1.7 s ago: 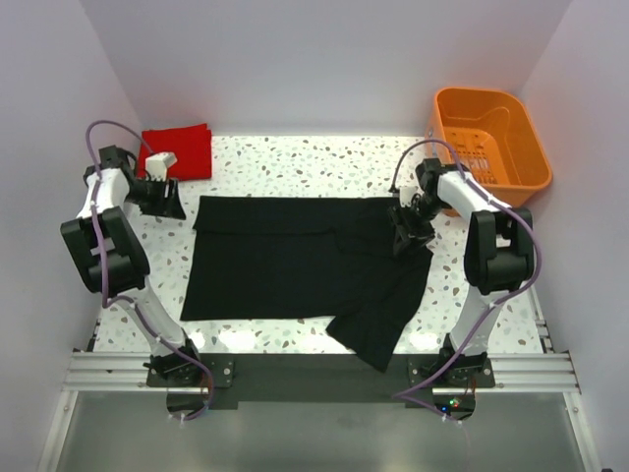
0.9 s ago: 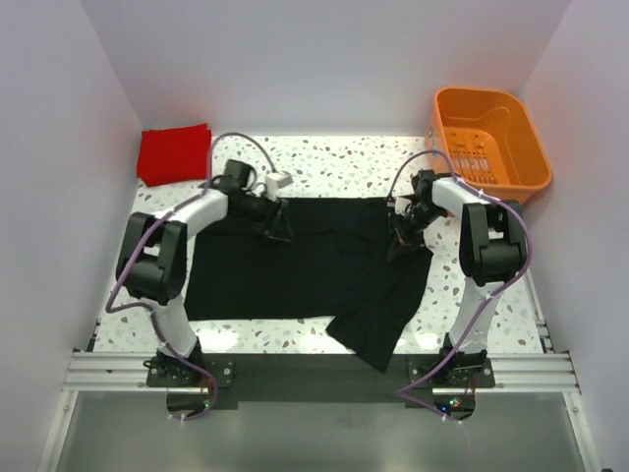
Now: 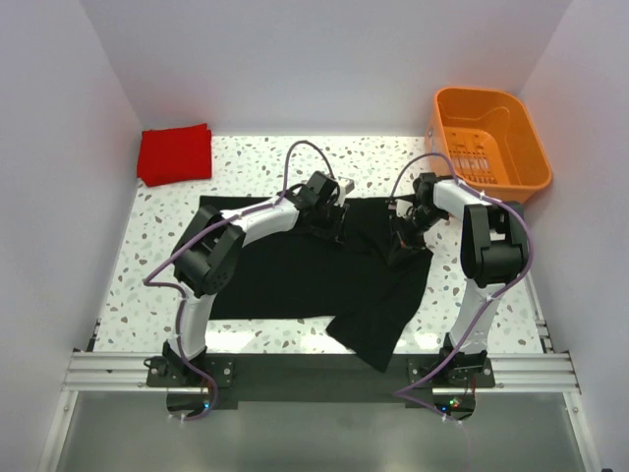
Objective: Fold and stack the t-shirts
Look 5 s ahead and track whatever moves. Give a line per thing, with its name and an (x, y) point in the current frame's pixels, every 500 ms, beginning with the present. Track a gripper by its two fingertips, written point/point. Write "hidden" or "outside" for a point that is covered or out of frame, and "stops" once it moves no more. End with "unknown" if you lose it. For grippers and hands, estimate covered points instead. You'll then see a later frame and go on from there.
black t-shirt: (313, 265) (313, 265) (313, 265) (313, 265) (313, 265) (314, 264) (314, 250) (313, 237) stops
robot's left gripper: (338, 238)/(345, 240) (339, 243)/(346, 246) (339, 244)/(339, 244) (339, 244)/(339, 244) (300, 220)/(311, 223) (226, 211)/(234, 212) (220, 207)/(224, 208) (210, 194)/(229, 203) (214, 242)/(227, 256) (214, 252)/(228, 267) (205, 258)/(216, 272)
robot's right gripper: (390, 265)/(390, 265) (390, 265)/(390, 265) (390, 264)/(390, 264) (393, 266)/(393, 266) (393, 242)/(406, 240) (387, 231)/(394, 227) (389, 209)/(396, 205) (381, 197)/(401, 178) (401, 314)/(402, 293) (393, 324)/(393, 303) (390, 315)/(390, 315)

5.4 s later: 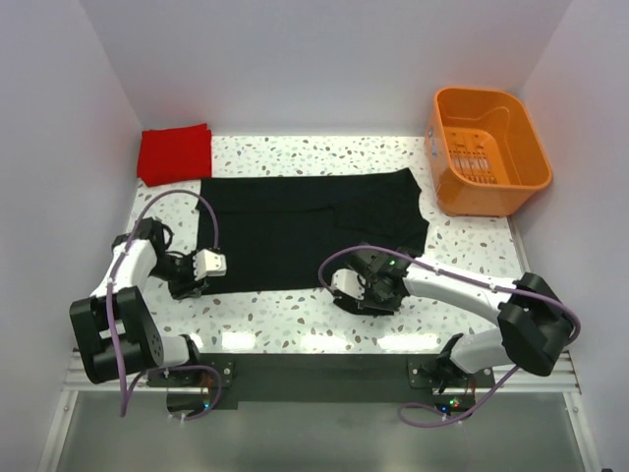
robot's left gripper: (199, 283)/(201, 297) (195, 293)/(195, 301) (195, 294)/(195, 294) (193, 302)/(193, 302) (193, 261)/(193, 261) (195, 236)/(195, 236) (198, 228)/(198, 228) (199, 226)/(199, 226) (200, 224)/(200, 225) (188, 220)/(198, 229) (191, 248)/(206, 253)
robot's right gripper: (388, 305)/(388, 305) (391, 296)/(391, 296) (394, 286)/(394, 286) (408, 299)/(408, 299) (407, 267)/(407, 267) (402, 230)/(402, 230) (396, 212)/(396, 212) (394, 210)/(394, 210) (393, 207)/(393, 205) (418, 207)/(427, 197) (415, 264)/(426, 259)

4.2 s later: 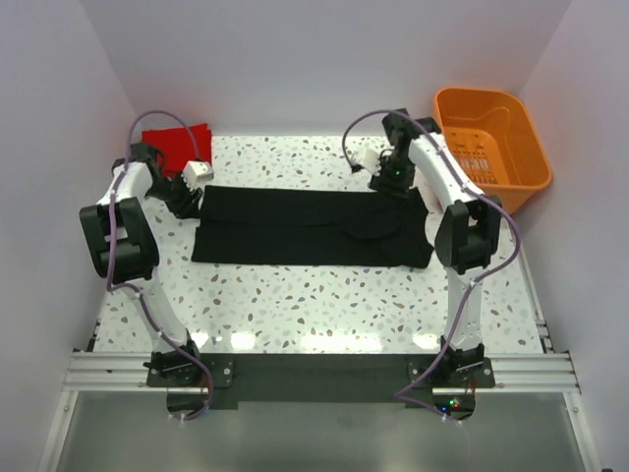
robot's left gripper: (194, 208)/(200, 217) (192, 242)/(204, 248) (191, 248)/(205, 253) (201, 254)/(201, 254) (192, 257)/(192, 257) (196, 225)/(207, 234) (332, 224)/(330, 247) (370, 243)/(364, 263) (362, 222)/(363, 222) (337, 210)/(342, 218) (334, 207)/(340, 216)
robot's right gripper: (397, 201)/(400, 187) (416, 245)/(427, 239) (416, 262)/(423, 259) (422, 264)/(422, 264) (428, 261)/(428, 261) (421, 265)/(429, 262) (403, 232)/(412, 231) (407, 236)/(411, 236) (411, 252)/(415, 252) (413, 249)/(419, 248) (410, 256)/(419, 256)

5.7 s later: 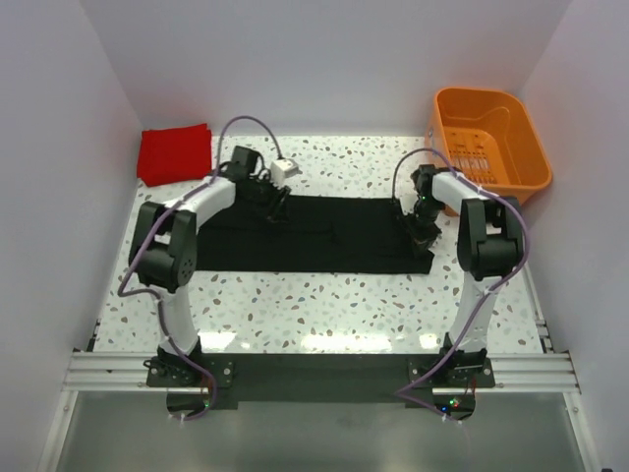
black t-shirt: (311, 234) (306, 220) (306, 217) (308, 222) (321, 244) (321, 244) (318, 243) (317, 245) (317, 246) (315, 242) (313, 230)
robot's left gripper: (281, 212)/(289, 219) (225, 221)/(230, 230) (235, 248)/(237, 259) (244, 266)/(243, 273) (341, 294)/(338, 303) (316, 208)/(318, 213) (292, 220)/(294, 224) (281, 243)/(284, 247) (287, 209)/(291, 213) (286, 215)/(290, 218) (286, 199)/(290, 202)
robot's right gripper: (416, 257)/(416, 257) (410, 202)/(410, 202) (395, 185)/(413, 174) (388, 178)/(409, 167) (415, 205)/(429, 199) (391, 209)/(393, 208) (370, 205)/(371, 205) (340, 192)/(342, 191) (350, 176)/(356, 171) (346, 210)/(349, 208) (345, 200)/(348, 197)

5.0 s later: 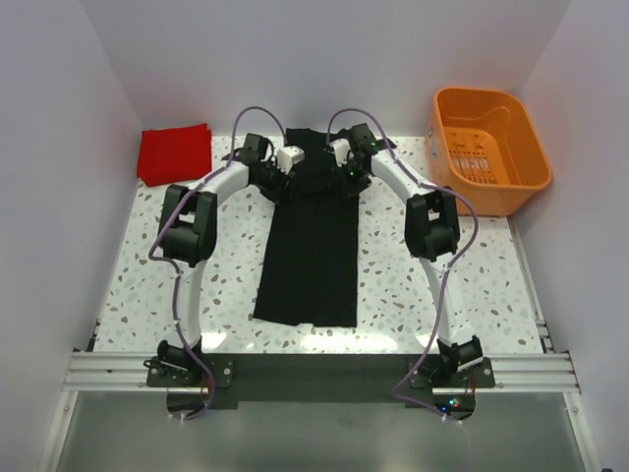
black t-shirt: (313, 229) (313, 229) (313, 229) (313, 229) (313, 229) (313, 229) (314, 229) (317, 221) (318, 204) (318, 197) (318, 193)
robot's left gripper: (286, 199)/(290, 202) (279, 183)/(292, 195) (263, 163)/(272, 200) (254, 309)/(242, 329) (262, 310)/(249, 328) (265, 311)/(255, 325) (271, 314)/(271, 314) (278, 278)/(278, 278) (287, 225)/(287, 226) (291, 202)/(291, 202) (291, 197)/(291, 198)
robot's right gripper: (345, 199)/(349, 197) (345, 181)/(363, 168) (345, 183)/(361, 149) (361, 329)/(352, 306) (354, 330)/(346, 315) (352, 325)/(348, 318) (346, 319)/(346, 319) (347, 287)/(347, 287) (345, 225)/(345, 225) (348, 207)/(348, 207) (348, 207)/(348, 207)

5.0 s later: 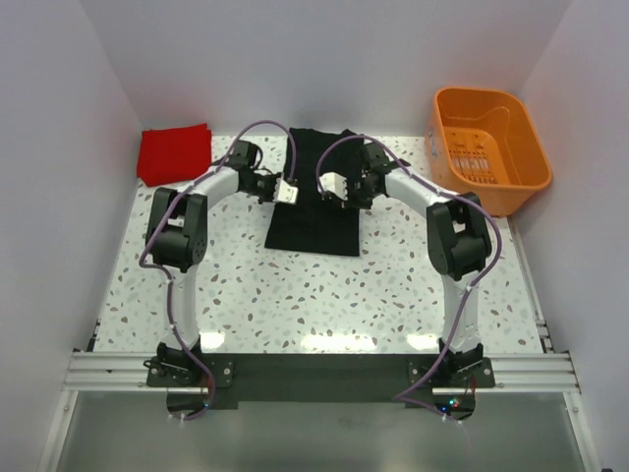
black t-shirt: (318, 193) (318, 192) (318, 192) (318, 192) (319, 190) (322, 183) (325, 183) (322, 246) (321, 251) (319, 256) (316, 260)
robot's left gripper: (291, 197)/(291, 198) (278, 171)/(280, 187) (269, 212)/(268, 229) (273, 233)/(270, 246) (276, 244)/(275, 245) (279, 226)/(279, 226) (280, 221)/(280, 221) (274, 273)/(274, 273) (286, 220)/(286, 220) (290, 215)/(290, 215) (284, 233)/(284, 233)
robot's right gripper: (348, 207)/(348, 207) (354, 205)/(356, 187) (348, 237)/(348, 225) (351, 264)/(351, 253) (349, 252)/(349, 252) (355, 233)/(355, 233) (363, 220)/(363, 220) (369, 278)/(369, 278) (367, 238)/(367, 238) (358, 226)/(358, 226) (356, 237)/(356, 237)

